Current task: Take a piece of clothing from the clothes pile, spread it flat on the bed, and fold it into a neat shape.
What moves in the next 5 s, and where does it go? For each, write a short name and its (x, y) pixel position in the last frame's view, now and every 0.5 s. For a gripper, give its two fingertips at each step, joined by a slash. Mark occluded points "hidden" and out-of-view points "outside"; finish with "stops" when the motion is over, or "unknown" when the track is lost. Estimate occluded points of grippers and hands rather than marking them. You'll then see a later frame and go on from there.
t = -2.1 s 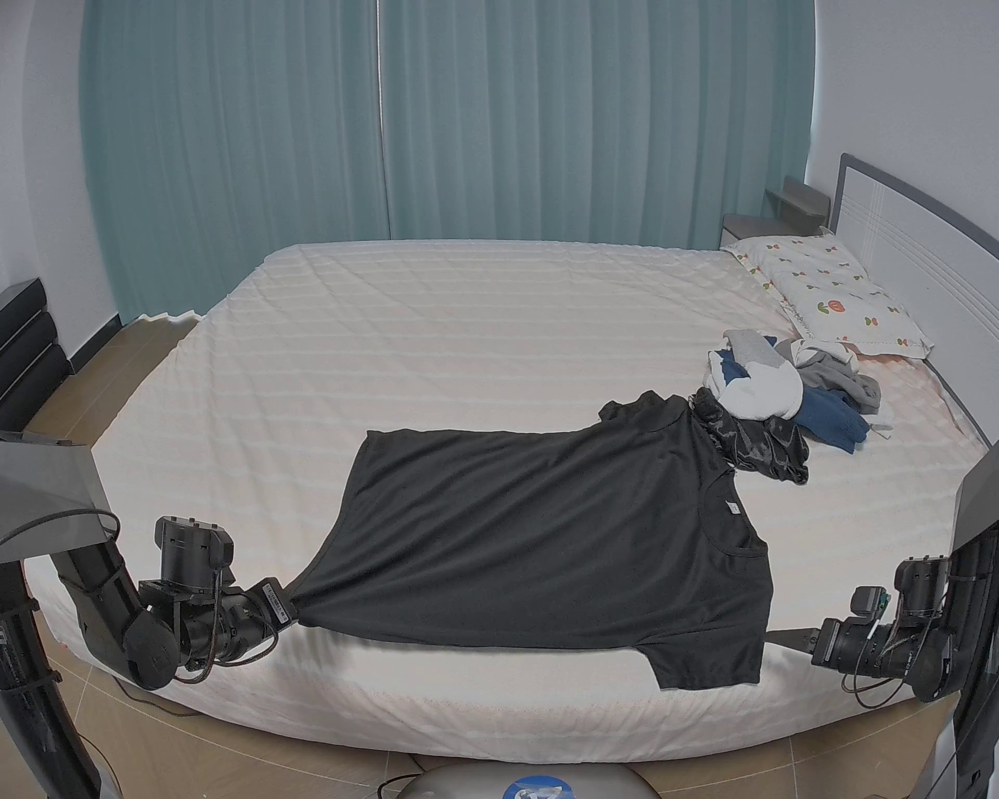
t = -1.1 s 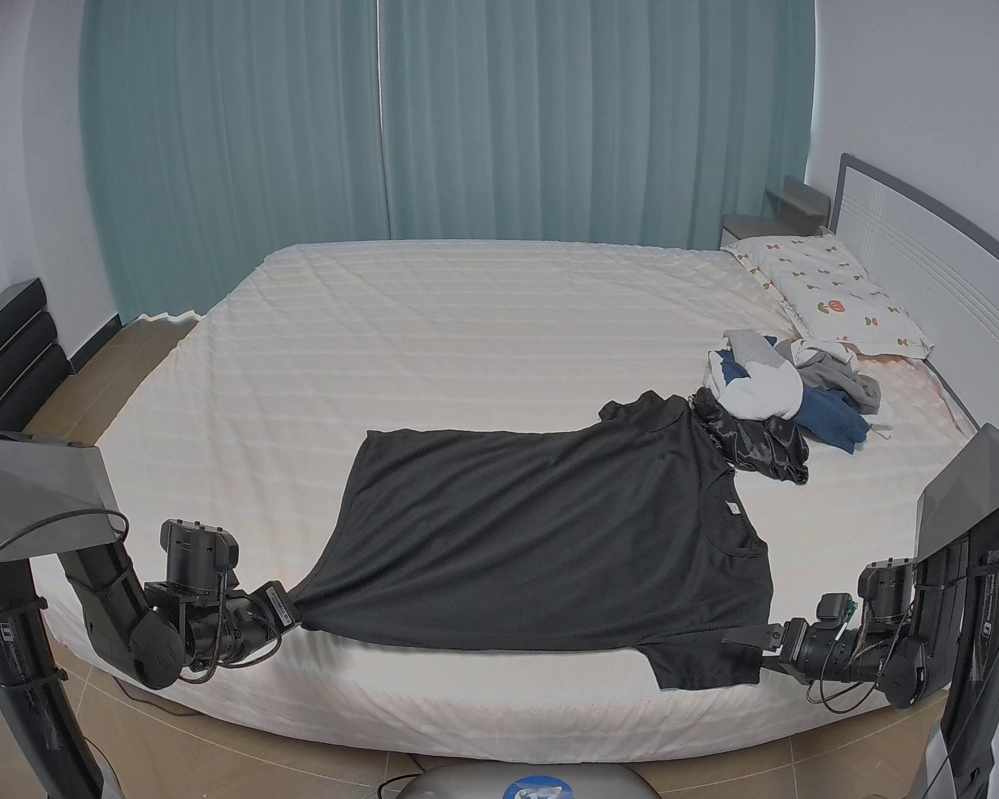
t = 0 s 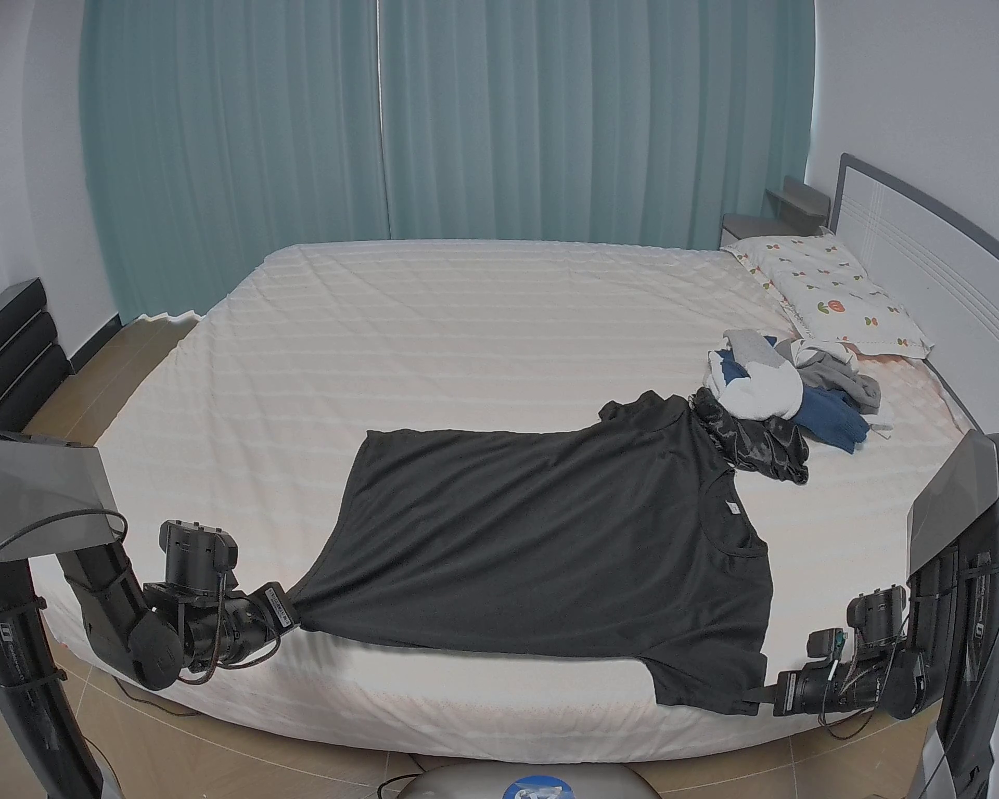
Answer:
black T-shirt: (559, 545) (559, 549) (559, 549) (559, 549) (559, 549) (559, 551) (561, 556) (562, 565) (562, 567) (560, 575) (559, 580)
robot's left gripper: (291, 615)/(294, 613) (291, 618)/(294, 616) (290, 618)/(294, 616) (291, 617)/(294, 615) (290, 616)/(293, 615) (288, 618)/(291, 616) (288, 641)/(292, 640) (300, 673)/(304, 673) (294, 662)/(298, 661) (285, 675)/(288, 675) (277, 693)/(281, 693)
robot's right gripper: (746, 691)/(748, 691) (749, 710)/(763, 705) (740, 667)/(782, 666) (726, 653)/(764, 662) (736, 645)/(750, 649) (767, 653)/(769, 653) (783, 655)/(785, 655) (801, 665)/(803, 665) (810, 646)/(812, 646) (813, 660)/(815, 660) (817, 672)/(819, 672)

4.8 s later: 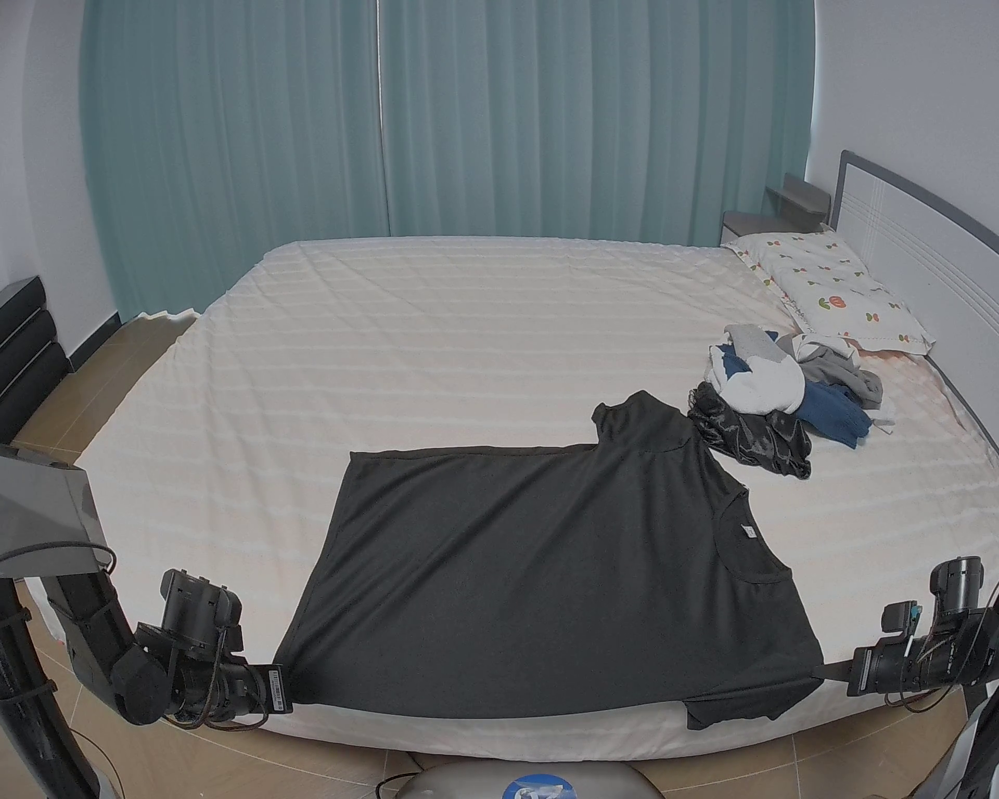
black T-shirt: (559, 581) (559, 572) (560, 544) stops
robot's left gripper: (278, 688)/(283, 688) (283, 661)/(287, 660) (295, 579)/(298, 577) (315, 549)/(318, 547) (319, 541)/(322, 538) (320, 545)/(333, 533) (312, 544)/(350, 493) (373, 559)/(419, 510) (333, 545)/(379, 497) (302, 530)/(341, 478) (333, 559)/(379, 508)
robot's right gripper: (817, 667)/(819, 667) (815, 649)/(817, 649) (810, 576)/(812, 577) (787, 551)/(789, 552) (768, 536)/(770, 537) (757, 528)/(766, 534) (750, 495)/(775, 532) (746, 491)/(765, 533) (747, 485)/(766, 527) stops

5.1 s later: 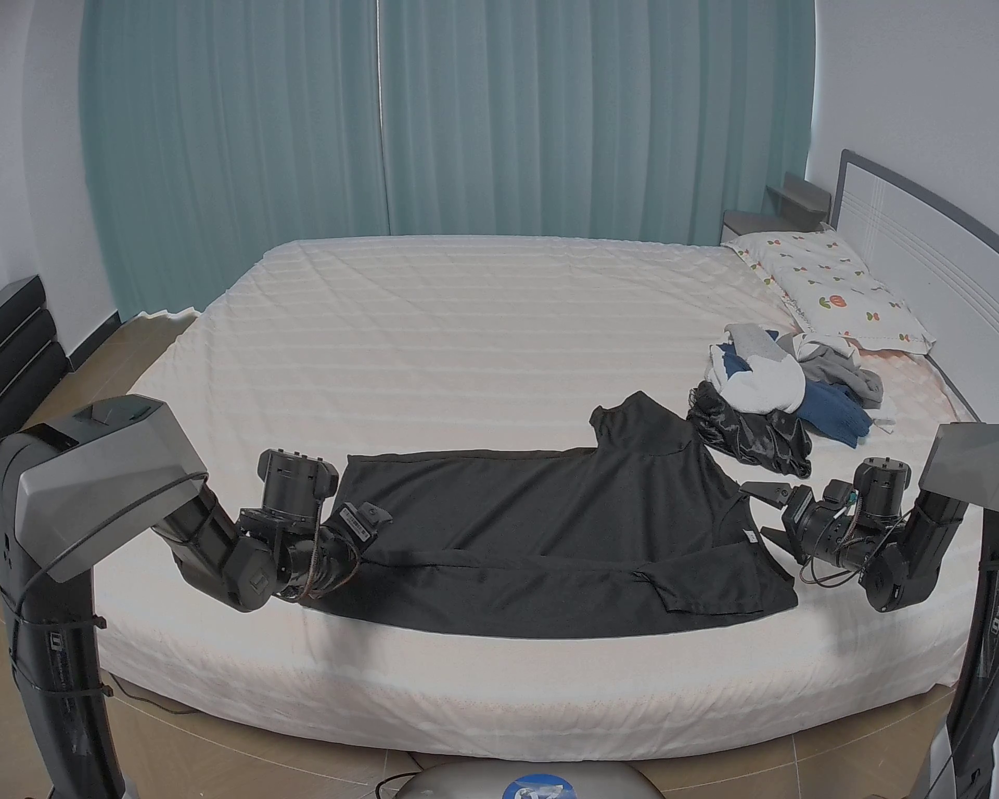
robot's left gripper: (340, 567)/(387, 518) (345, 557)/(393, 512) (320, 531)/(359, 482) (316, 528)/(354, 481) (324, 536)/(368, 499) (334, 541)/(369, 516) (329, 526)/(331, 524) (324, 525)/(327, 523) stops
robot's right gripper: (746, 483)/(765, 524) (745, 483)/(764, 525) (745, 483)/(764, 525) (742, 485)/(761, 527) (739, 490)/(758, 531) (738, 491)/(758, 531) (740, 494)/(763, 531) (735, 505)/(764, 536) (720, 516)/(754, 541) (733, 534)/(745, 541) (754, 518)/(756, 519)

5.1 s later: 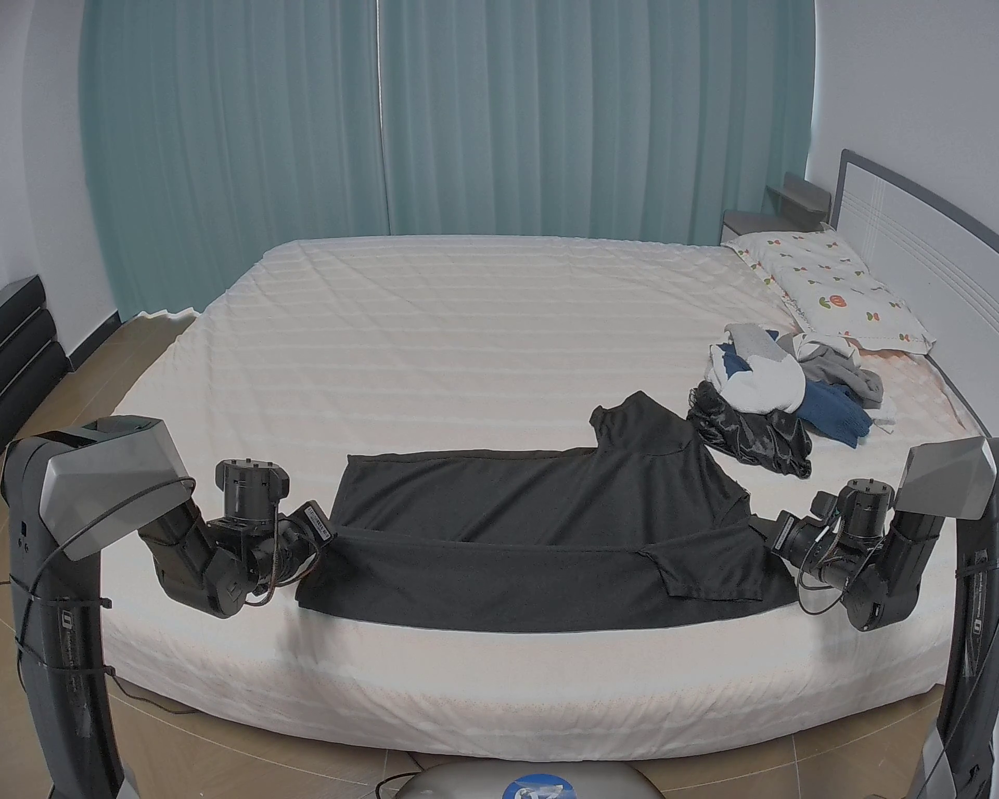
black T-shirt: (557, 534) (557, 534) (557, 534) (557, 534) (556, 537) (553, 546) (549, 554) (542, 570) (540, 584) stops
robot's left gripper: (320, 528)/(322, 526) (318, 527)/(321, 525) (320, 540)/(325, 537) (297, 555)/(342, 517) (283, 536)/(321, 488) (284, 531)/(321, 483) (288, 528)/(325, 480) (286, 522)/(323, 473) (290, 499)/(327, 451) (307, 478)/(352, 446) (313, 500)/(359, 474)
robot's right gripper: (756, 515)/(758, 516) (754, 513)/(756, 514) (750, 516)/(752, 517) (733, 505)/(766, 523) (744, 475)/(774, 503) (744, 475)/(773, 503) (743, 476)/(773, 503) (742, 477)/(772, 504) (737, 481)/(768, 508) (733, 487)/(764, 514) (731, 491)/(762, 518)

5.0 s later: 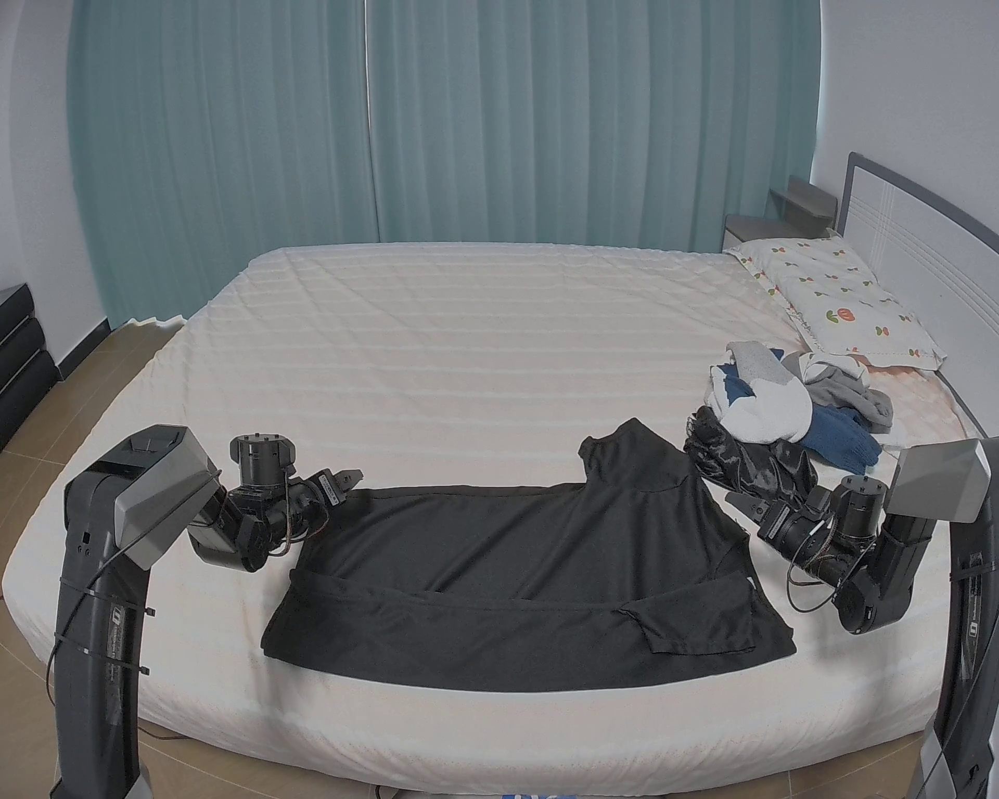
black T-shirt: (540, 581) (540, 579) (539, 577) (539, 577) (539, 577) (539, 577) (536, 576) (532, 573) stops
robot's left gripper: (313, 500)/(359, 474) (332, 485)/(336, 483) (319, 482)/(322, 480) (317, 491)/(320, 489) (315, 490)/(318, 488) (313, 490)/(316, 488) (308, 480)/(311, 478) (301, 469)/(304, 467) (299, 463)/(302, 461) stops
robot's right gripper: (731, 491)/(762, 518) (724, 492)/(756, 518) (695, 475)/(733, 501) (670, 439)/(715, 459) (663, 442)/(707, 461) (687, 455)/(690, 457) (706, 436)/(708, 438) (725, 436)/(727, 437) (742, 435)/(744, 436) (737, 438)/(739, 440) (711, 435)/(713, 437)

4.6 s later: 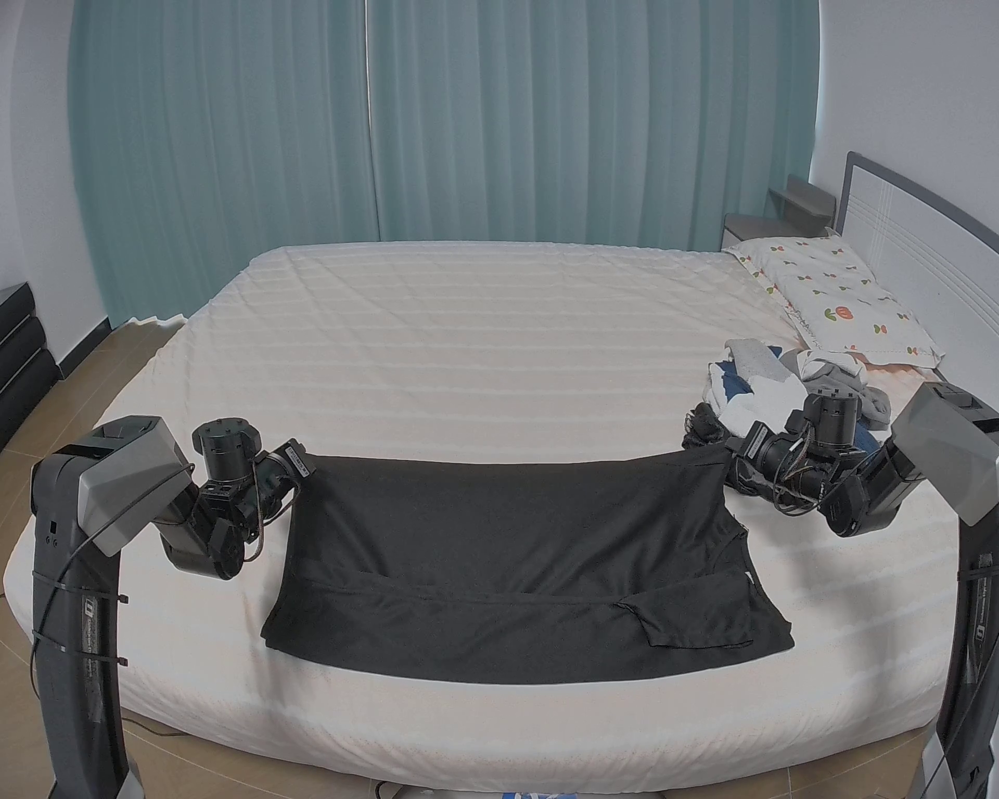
black T-shirt: (523, 566) (526, 574) (526, 582) (528, 596) stops
robot's left gripper: (297, 450)/(300, 448) (301, 461)/(303, 460) (288, 481)/(291, 479) (281, 525)/(285, 524) (287, 560)/(291, 560) (256, 560)/(315, 557) (242, 532)/(296, 512) (273, 527)/(321, 494) (292, 530)/(338, 495) (310, 521)/(315, 517) (298, 509)/(300, 507)
robot's right gripper: (732, 437)/(734, 439) (711, 442)/(713, 444) (726, 464)/(728, 466) (731, 529)/(734, 530) (732, 565)/(735, 566) (715, 548)/(754, 567) (727, 487)/(758, 526) (721, 486)/(748, 529) stops

